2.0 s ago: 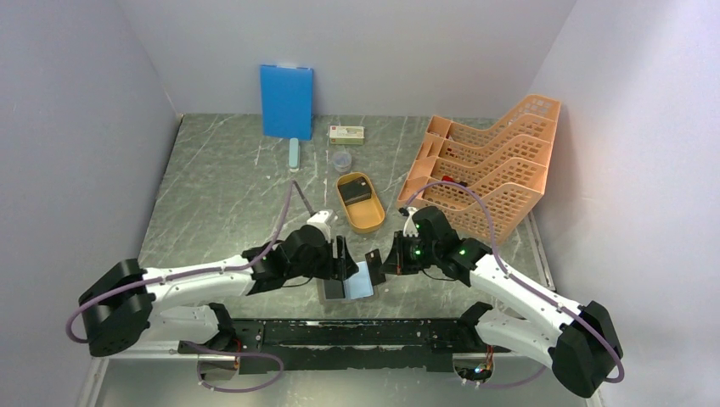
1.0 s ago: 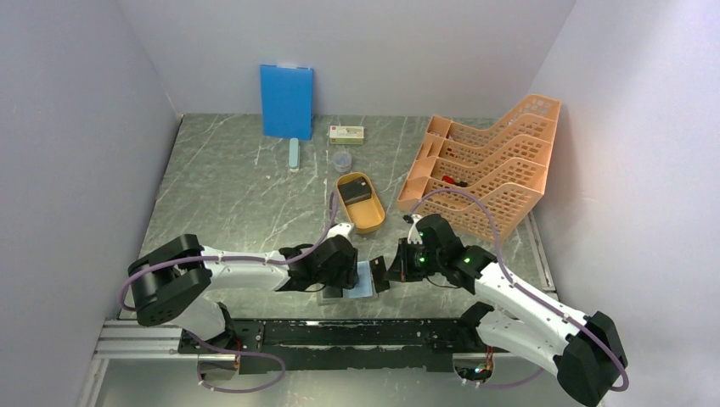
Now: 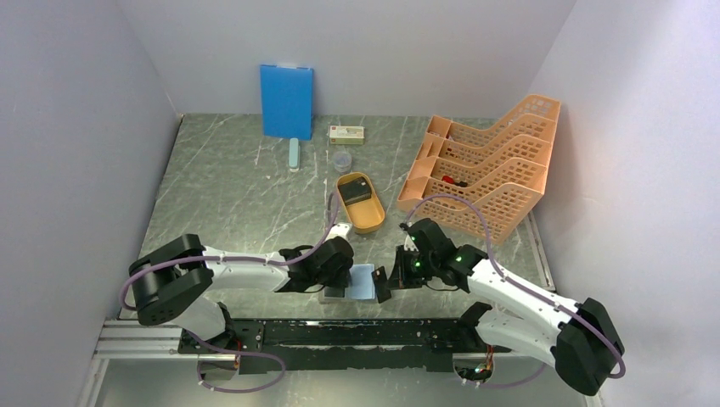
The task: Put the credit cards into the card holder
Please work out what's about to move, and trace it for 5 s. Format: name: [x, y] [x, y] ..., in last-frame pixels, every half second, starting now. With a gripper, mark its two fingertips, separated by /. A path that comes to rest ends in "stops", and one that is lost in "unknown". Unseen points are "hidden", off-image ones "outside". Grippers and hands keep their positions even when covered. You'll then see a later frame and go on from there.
black credit card: [381, 284] [380, 289] [378, 288] [384, 280] [383, 284] [384, 281] [384, 280] [379, 281] [372, 281] [365, 281] [356, 283]
robot's left gripper: [348, 278]/[350, 278] [344, 277]/[354, 280] [350, 275]/[357, 277] [352, 274]/[352, 274] [352, 275]/[352, 275] [352, 275]/[352, 275] [352, 275]/[352, 275] [352, 275]/[352, 275] [347, 275]/[352, 276] [337, 274]/[347, 276] [324, 272]/[335, 274]
robot's right gripper: [388, 286]/[388, 286] [385, 291]/[385, 291] [383, 291]/[383, 291] [390, 283]/[390, 283] [388, 288]/[388, 288] [390, 284]/[390, 284] [389, 283]/[389, 283] [385, 284]/[385, 284] [378, 287]/[378, 287] [373, 286]/[373, 286] [360, 284]/[360, 284]

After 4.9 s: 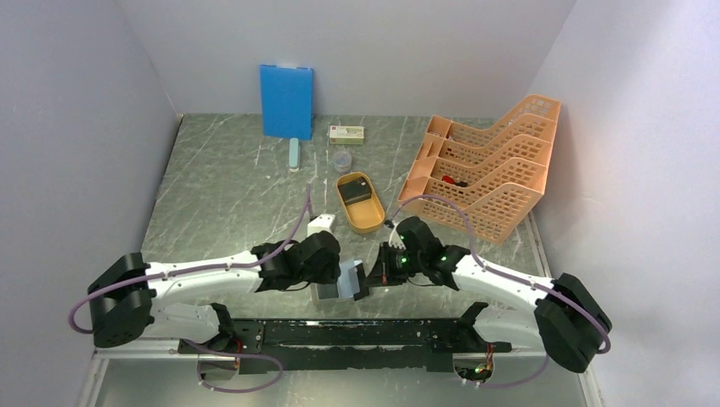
black credit card: [360, 281] [343, 287] [337, 284] [342, 279] [345, 275] [352, 276] stops
robot's left gripper: [330, 271]/[340, 272] [316, 275]/[328, 276] [308, 278]/[320, 278] [308, 281]/[319, 282] [312, 280]/[319, 280] [311, 275]/[323, 274] [307, 276]/[316, 275] [303, 280]/[308, 279] [303, 278]/[308, 278] [310, 271]/[319, 270] [315, 284]/[317, 284]
robot's right gripper: [365, 284]/[365, 284] [350, 287]/[350, 287] [343, 285]/[343, 285] [354, 270]/[354, 270] [352, 278]/[352, 278] stops

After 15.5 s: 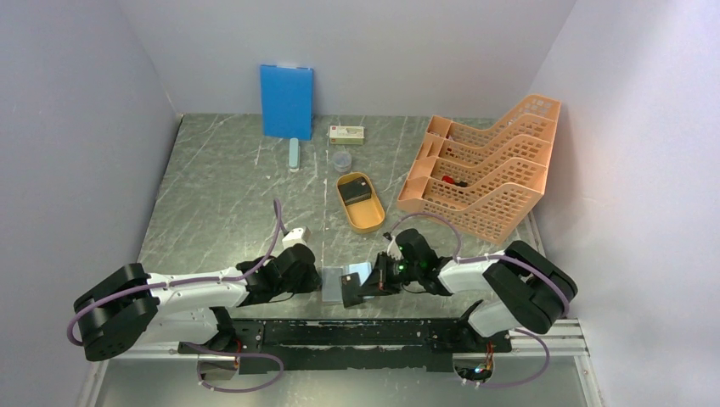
black credit card: [351, 289] [350, 283] [347, 281] [342, 282] [340, 282] [333, 283] [327, 281] [321, 280] stops
grey and light blue card holder: [348, 283] [348, 283] [348, 283] [348, 283] [348, 283] [346, 284] [340, 282] [333, 281] stops
robot's left gripper: [320, 280]/[321, 280] [320, 280]/[321, 280] [320, 281]/[320, 281] [320, 281]/[320, 281] [320, 281]/[321, 280] [320, 280]/[321, 280] [308, 282]/[317, 282] [294, 279]/[311, 278] [289, 271]/[309, 269] [287, 279]/[306, 278] [300, 270]/[317, 270]
robot's right gripper: [359, 292]/[359, 292] [355, 285]/[355, 285] [352, 283]/[352, 283] [345, 284]/[346, 284] [341, 280]/[349, 283] [334, 286]/[343, 287] [333, 283]/[343, 284] [337, 279]/[348, 280] [341, 274]/[353, 274] [348, 270]/[360, 271] [365, 251]/[378, 254]

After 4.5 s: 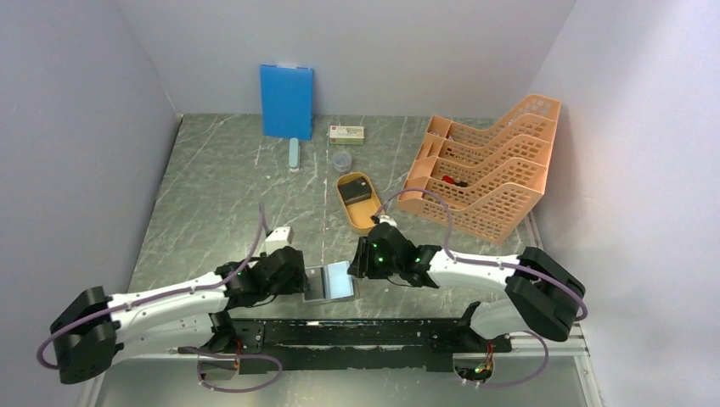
robot's left gripper: [288, 279]/[307, 278] [300, 269]/[317, 269] [284, 256]/[305, 253] [281, 264]/[301, 261] [281, 265]/[301, 263] [281, 266]/[301, 264] stops
robot's right gripper: [349, 270]/[361, 270] [366, 249]/[380, 251] [358, 190]/[373, 202] [349, 185]/[360, 201] [349, 187]/[359, 201] [351, 191]/[356, 198] [352, 192]/[358, 200] [354, 194]/[357, 198] stops

